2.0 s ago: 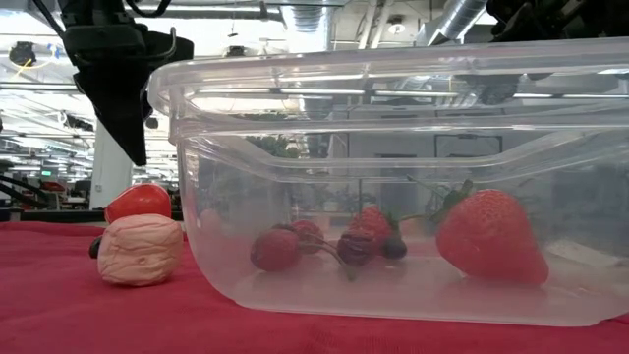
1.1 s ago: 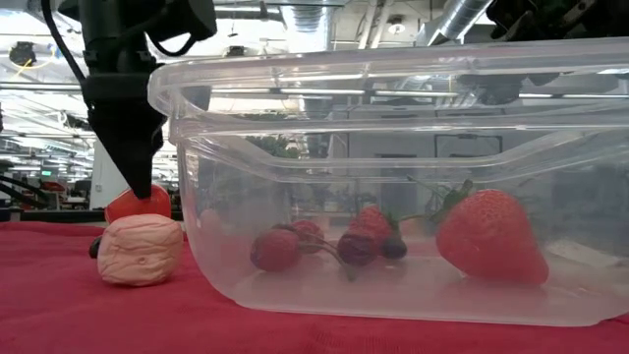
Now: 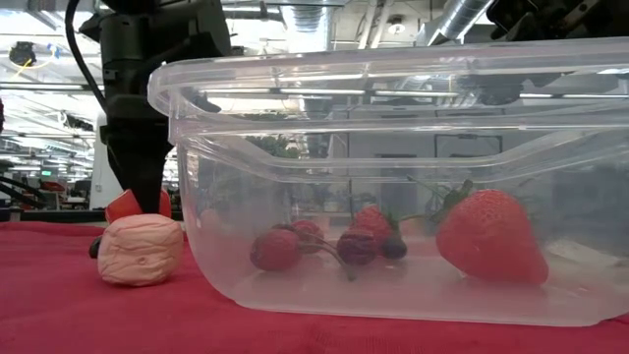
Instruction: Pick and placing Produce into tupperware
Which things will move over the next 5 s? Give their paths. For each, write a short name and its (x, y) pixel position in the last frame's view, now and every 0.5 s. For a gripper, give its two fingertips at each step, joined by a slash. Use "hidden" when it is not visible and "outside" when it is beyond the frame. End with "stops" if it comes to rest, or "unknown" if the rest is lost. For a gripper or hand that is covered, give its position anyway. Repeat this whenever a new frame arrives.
red toy pepper: (139, 209) (139, 209) (141, 209) (150, 196) (170, 161) (190, 127) (234, 92) (317, 87) (343, 101) (345, 145) (348, 188)
dark cherry: (358, 247) (358, 247) (358, 247) (358, 247) (358, 247) (358, 247) (358, 247) (358, 247) (358, 247) (386, 248) (413, 249)
robot's left gripper: (146, 221)/(151, 219) (146, 222)/(150, 218) (152, 221)/(159, 217) (151, 221)/(157, 217) (153, 208)/(162, 200) (185, 176)/(194, 160) (242, 116)/(253, 84) (322, 107)/(342, 61) (344, 121)/(372, 73) (331, 124)/(355, 85) (332, 121)/(359, 79)

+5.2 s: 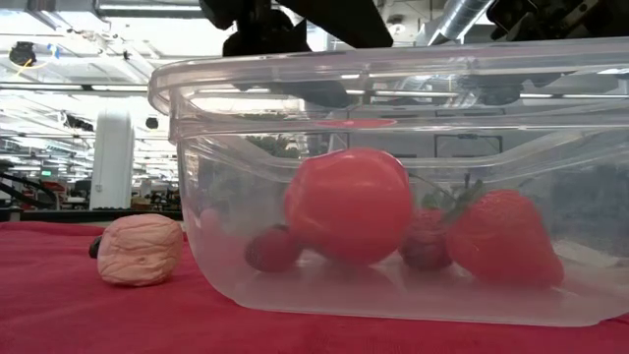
red cherry: (272, 250) (268, 250) (263, 250) stops
robot's left gripper: (353, 104)/(389, 52) (355, 27)/outside (271, 30)/outside (218, 50)/(195, 19) (203, 21)/outside (203, 24)/outside (204, 26)/outside (205, 30)/(185, 3) stops
robot's right gripper: (471, 80)/(464, 86) (471, 80)/(464, 86) (471, 80)/(464, 86) (471, 80)/(464, 86) (471, 80)/(464, 86) outside/(451, 11) (440, 94)/(441, 98) (411, 153)/(429, 160) (402, 202)/(420, 202) (405, 232)/(422, 228) (405, 232)/(418, 230)

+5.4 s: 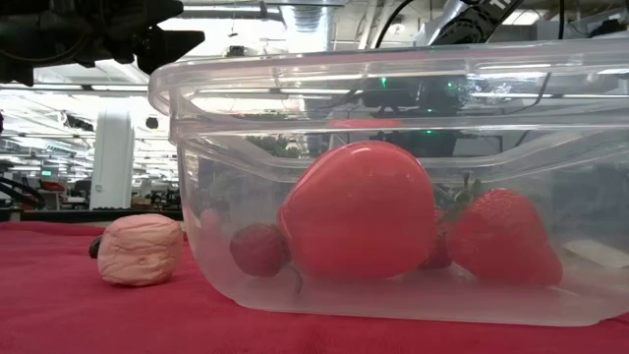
robot's left gripper: (205, 34)/(186, 7) (206, 35)/(186, 9) (206, 36)/(186, 10) (206, 35)/(186, 9) (206, 37)/(186, 10) (206, 37)/(186, 11) (207, 56)/(188, 29) (179, 156)/(151, 152) (156, 189)/(122, 193) stops
robot's right gripper: (411, 232)/(413, 232) (393, 219)/(396, 219) (350, 190)/(358, 192) (337, 195)/(349, 200) (335, 206)/(339, 206) (333, 204)/(333, 201) (324, 199)/(327, 199) (309, 191)/(316, 195) (293, 182)/(306, 188) (314, 195)/(333, 203) (326, 196)/(341, 200)

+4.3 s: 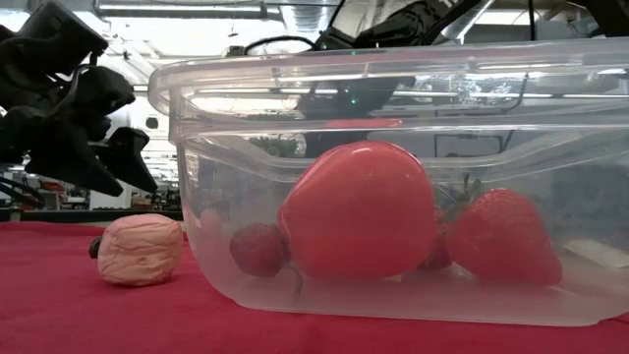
robot's right gripper: (302, 187)/(319, 195) (323, 194)/(339, 200) (330, 191)/(344, 198) (344, 202)/(357, 204) (342, 205)/(353, 207) (333, 225)/(344, 222) (330, 222)/(339, 216) (326, 231)/(333, 227) (323, 228)/(330, 227) (324, 228)/(327, 228) (325, 211)/(330, 212)

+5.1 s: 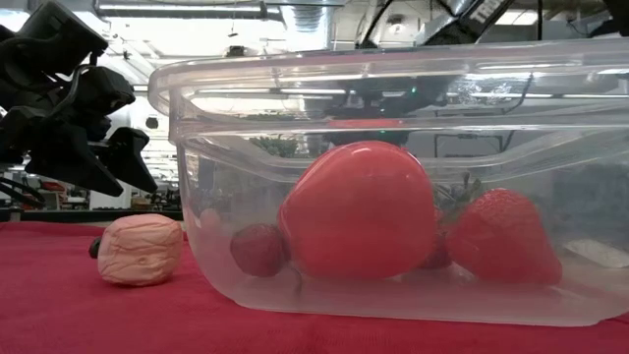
robot's right gripper: (325, 204)/(330, 206) (348, 162)/(353, 166) (376, 124)/(380, 132) (397, 163)/(401, 174) (386, 154)/(391, 163) (374, 127)/(387, 144) (378, 120)/(387, 126) (342, 133)/(349, 137) (322, 125)/(328, 130) (337, 140)/(345, 147) (339, 183)/(345, 187)

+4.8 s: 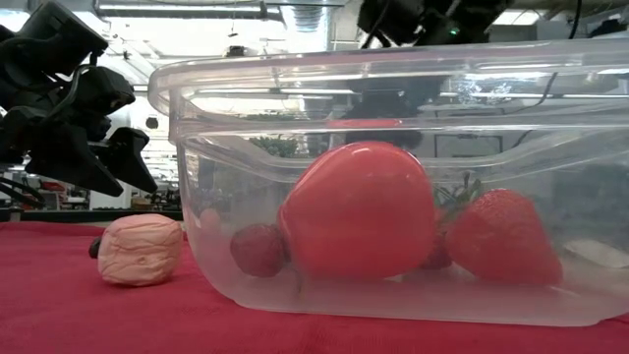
robot's right gripper: (340, 162)/(347, 166) (342, 172)/(348, 177) (352, 184)/(358, 186) (336, 206)/(341, 210) (331, 225)/(337, 229) (325, 231)/(335, 228) (311, 221)/(322, 218) (302, 222)/(313, 219) (305, 226)/(315, 226) stops

